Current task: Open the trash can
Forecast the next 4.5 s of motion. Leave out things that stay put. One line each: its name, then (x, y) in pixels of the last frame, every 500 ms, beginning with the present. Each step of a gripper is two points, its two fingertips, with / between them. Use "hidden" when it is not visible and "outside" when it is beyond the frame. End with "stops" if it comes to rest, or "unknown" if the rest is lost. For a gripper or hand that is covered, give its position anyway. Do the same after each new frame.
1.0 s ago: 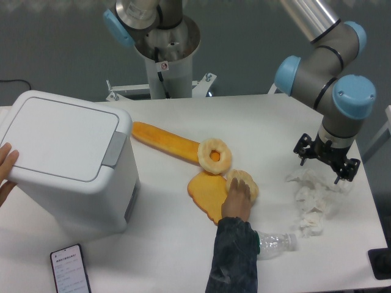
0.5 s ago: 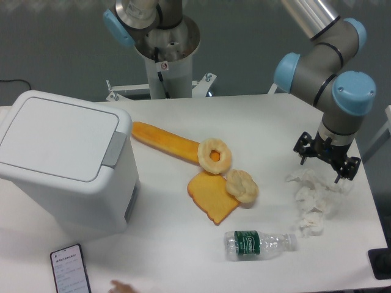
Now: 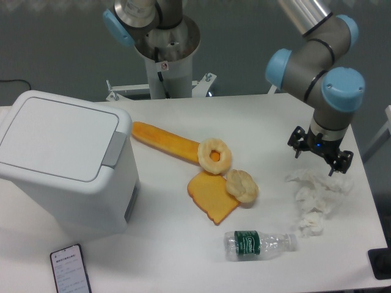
white trash can lid: (57, 139) (57, 139) (57, 139) (57, 139) (57, 139) (57, 139) (57, 138) (45, 131) (10, 114) (10, 114)
gripper: (331, 171)/(299, 155) (318, 169)/(286, 159) (261, 173)/(245, 169) (195, 168)/(189, 168) (138, 158)/(135, 157) (110, 153)/(108, 153) (115, 155)/(113, 154) (119, 154)/(116, 154) (104, 148)/(89, 143) (219, 155)/(174, 146)

